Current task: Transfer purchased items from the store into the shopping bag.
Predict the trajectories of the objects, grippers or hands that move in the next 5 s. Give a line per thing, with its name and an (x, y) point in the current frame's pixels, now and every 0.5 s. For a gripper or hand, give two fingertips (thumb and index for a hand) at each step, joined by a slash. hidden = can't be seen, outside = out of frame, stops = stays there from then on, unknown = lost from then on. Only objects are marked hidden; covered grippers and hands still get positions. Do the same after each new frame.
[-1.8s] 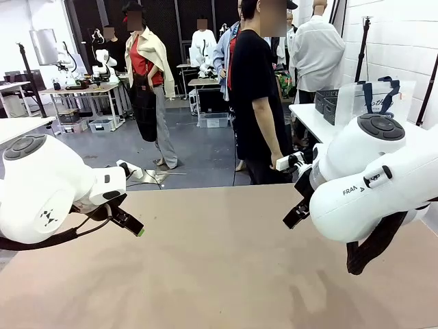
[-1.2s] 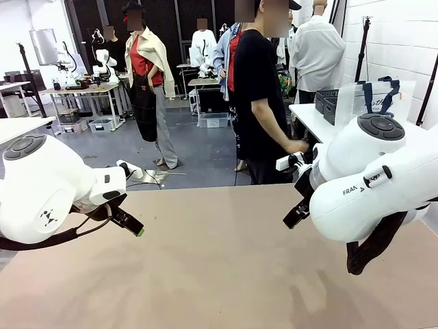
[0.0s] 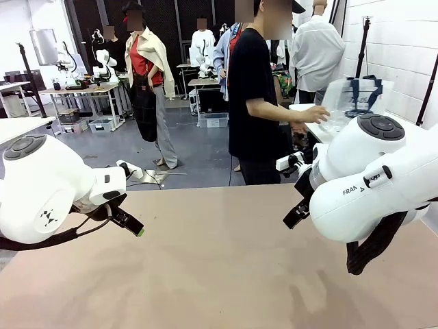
translucent shopping bag with navy handles: (356, 110) (313, 121) (269, 132) (233, 161) (221, 192) (219, 199) stops
hand on the left: (324, 108)/(330, 114) (285, 115)/(289, 125) (246, 123)/(247, 135) (217, 145)/(216, 158) (212, 170)/(208, 182) (214, 170)/(211, 182) outside outside outside outside outside
hand on the right: (304, 125)/(306, 132) (291, 129)/(291, 138) (278, 132)/(276, 144) (256, 161)/(259, 179) (245, 187)/(250, 208) (261, 176)/(264, 192) (278, 166)/(282, 178) (289, 163)/(292, 175) (282, 160)/(284, 171) outside outside
robot's right gripper: (310, 210)/(287, 226) (310, 210)/(287, 226) (310, 210)/(287, 226) (310, 210)/(287, 226) (310, 210)/(287, 226) (310, 210)/(287, 226) (310, 210)/(287, 226) (310, 210)/(287, 226) (310, 210)/(287, 226) (310, 210)/(287, 226) (300, 214)/(277, 230)

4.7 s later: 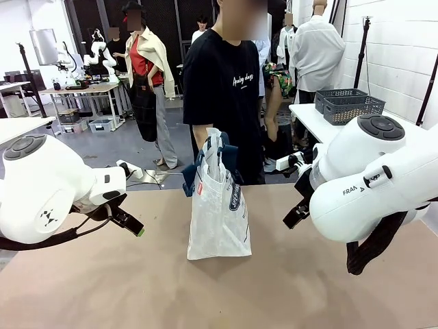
hand on the left: outside outside (277, 178)/(273, 186) outside outside outside (333, 101)/(331, 115) (333, 101)/(332, 115) (322, 134)/(310, 144) (333, 107)/(339, 115) (333, 102)/(341, 109)
hand on the right: outside outside outside (303, 181)/(308, 190) (310, 180)/(314, 190) (311, 176)/(312, 184) (306, 169)/(303, 176) (306, 169)/(302, 175) (331, 97)/(331, 110) (327, 94)/(331, 104) outside
robot's left gripper: (140, 234)/(119, 221) (152, 227)/(130, 219) (151, 172)/(126, 170) (162, 150)/(138, 150) (166, 153)/(142, 153) (184, 142)/(157, 145) (199, 145)/(171, 151) (205, 150)/(177, 156) (214, 152)/(185, 158) (213, 149)/(185, 156) (212, 152)/(183, 159)
robot's right gripper: (310, 210)/(287, 226) (289, 210)/(265, 223) (276, 160)/(250, 168) (259, 134)/(233, 142) (260, 132)/(233, 138) (257, 130)/(229, 133) (248, 132)/(220, 134) (245, 143)/(216, 145) (244, 146)/(216, 146) (245, 133)/(216, 133) (243, 139)/(214, 139)

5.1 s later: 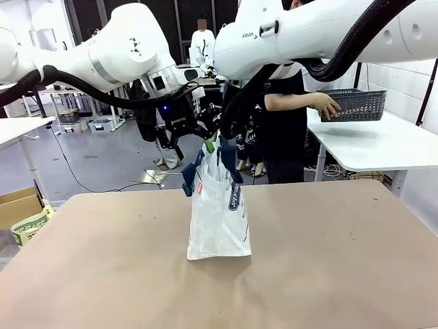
translucent shopping bag with navy handles: (218, 200) (218, 200) (217, 199) (216, 198) (213, 197) (207, 196) (205, 192) stops
dark gray plastic basket: (352, 106) (352, 115) (333, 137) (310, 158) (322, 174) (335, 192) (339, 205) (339, 208) stops
brown spiral notebook: hidden hidden hidden (302, 161) (314, 177) (325, 194) (328, 206) (325, 192) (318, 162) (311, 132) (293, 138)
yellow tape measure: hidden hidden hidden (310, 176) (320, 195) (330, 217) (335, 230) (336, 234) stops
white marker with blue cap: hidden hidden hidden hidden (348, 199) (351, 213) (356, 228) (357, 232) stops
hand on the left: (333, 102)/(341, 109) (328, 106)/(336, 114) (302, 117)/(306, 130) (275, 128)/(275, 147) (284, 140)/(283, 161) (293, 153)/(291, 174) (295, 166)/(291, 186) (295, 166)/(294, 183) (295, 157)/(299, 170) (296, 147)/(305, 158) (279, 139)/(287, 151)
hand on the right: outside (324, 97)/(326, 108) (312, 110)/(309, 122) (297, 124)/(290, 136) (307, 135)/(296, 148) (319, 147)/(306, 160) (321, 157)/(309, 172) (324, 150)/(313, 165) (330, 134)/(319, 149) (335, 119)/(324, 132) (331, 188)/(349, 194)
robot's left gripper: (211, 154)/(183, 161) (209, 160)/(181, 166) (207, 163)/(187, 168) (199, 166)/(192, 168) (180, 167)/(180, 167) (154, 169)/(154, 169) (153, 170)/(152, 170) stops
robot's right gripper: (242, 141)/(214, 141) (241, 149)/(213, 149) (230, 155)/(211, 154) (224, 156)/(219, 156) (230, 156)/(229, 156) (246, 159)/(245, 159) (252, 155)/(251, 155) stops

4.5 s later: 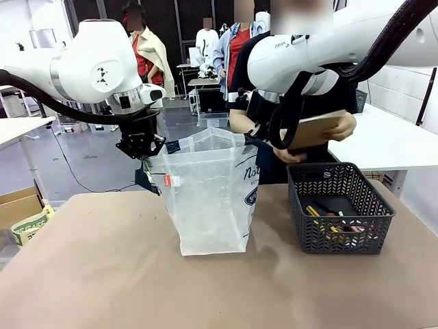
brown spiral notebook: (311, 132) (293, 138) (284, 141) (283, 141) (280, 134) (250, 114) (213, 106) (206, 128) (205, 150) (209, 181) (207, 210)
yellow tape measure: (336, 234) (336, 234) (336, 233) (341, 230) (345, 201) (340, 158) (330, 149) (319, 141) (310, 136) (303, 134) (271, 125)
white pen: (344, 221) (344, 221) hidden hidden hidden (339, 148) (328, 140) (319, 133) (313, 130) hidden hidden
hand on the left: (296, 147)/(305, 158) (279, 139)/(287, 151) (271, 136)/(277, 149) (270, 135)/(276, 148) (265, 129)/(267, 140) (237, 107)/(230, 117) (202, 94)/(191, 104) (196, 109)/(183, 121) (192, 129)/(178, 139) (195, 155)/(181, 163) (197, 156)/(186, 165)
hand on the right: (335, 119)/(324, 132) (331, 188)/(349, 194) (328, 216)/(350, 225) (334, 216)/(351, 224) (341, 191)/(351, 200) (339, 151)/(335, 166) (329, 143)/(320, 156) (319, 136)/(309, 148) (310, 132)/(301, 144) (304, 130)/(296, 142) (276, 122)/(268, 129)

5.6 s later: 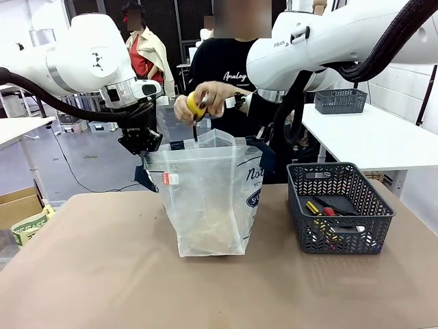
yellow tape measure: (196, 104) (203, 146) (211, 188) (218, 230) stops
red-handled screwdriver: (333, 217) (333, 217) (333, 217) (333, 217) (337, 216) (340, 214) (345, 207) (346, 202) (349, 186) (307, 135) (234, 123)
yellow and black screwdriver: (318, 213) (318, 213) (318, 213) (318, 213) hidden hidden hidden (332, 188) (335, 175) hidden (220, 105)
yellow utility knife: (327, 231) (327, 231) (327, 231) (327, 231) (331, 230) (335, 228) (335, 225) (341, 225) (332, 200) hidden (196, 98)
hand on the left: (192, 110)/(191, 122) (232, 128)/(229, 138) (272, 146)/(267, 154) (312, 164)/(305, 171) (322, 190)/(315, 198) (333, 216)/(325, 225) (335, 219)/(328, 228) (335, 219)/(331, 230) (335, 191)/(323, 213) (280, 135)/(276, 147) (219, 98)/(207, 116)
hand on the right: (204, 106)/(197, 98) (241, 135)/(242, 132) (277, 165)/(288, 167) (314, 194)/(333, 201) (323, 200)/(341, 207) (331, 206)/(349, 213) (335, 200)/(355, 209) (335, 197)/(357, 206) (335, 180)/(355, 188) (307, 129)/(309, 142) (236, 111)/(235, 127)

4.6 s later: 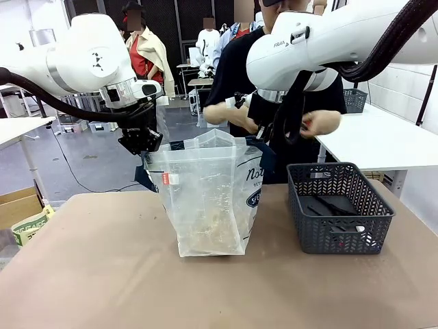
red-handled screwdriver: (299, 125) (218, 123) hidden hidden (196, 239) stops
yellow utility knife: hidden (196, 98) (188, 106) (198, 146) (211, 199) (211, 221) (211, 230) stops
slim black tool: (333, 207) (333, 207) (333, 207) (333, 207) (333, 207) (333, 207) (334, 208) (330, 209) (323, 205) (317, 188) hidden
white marker with blue cap: (364, 234) (364, 234) (364, 234) (364, 234) (364, 234) (364, 234) (364, 234) hidden hidden (342, 186) (287, 123)
hand on the left: (270, 123)/(267, 134) (207, 92)/(192, 112) (201, 100)/(185, 121) (210, 124)/(189, 137) (219, 143)/(192, 149) (282, 156)/(270, 166) (326, 202)/(320, 213) (330, 212)/(321, 220) (326, 203)/(316, 208) (314, 173)/(307, 179) (257, 115)/(256, 126)
hand on the right: (302, 119)/(300, 133) (219, 109)/(218, 126) (202, 127)/(200, 141) (222, 120)/(220, 131) (244, 116)/(242, 124) (308, 179)/(323, 188) (333, 205)/(355, 214) (338, 215)/(358, 225) (341, 214)/(359, 224) (332, 177)/(342, 185) (287, 117)/(286, 129)

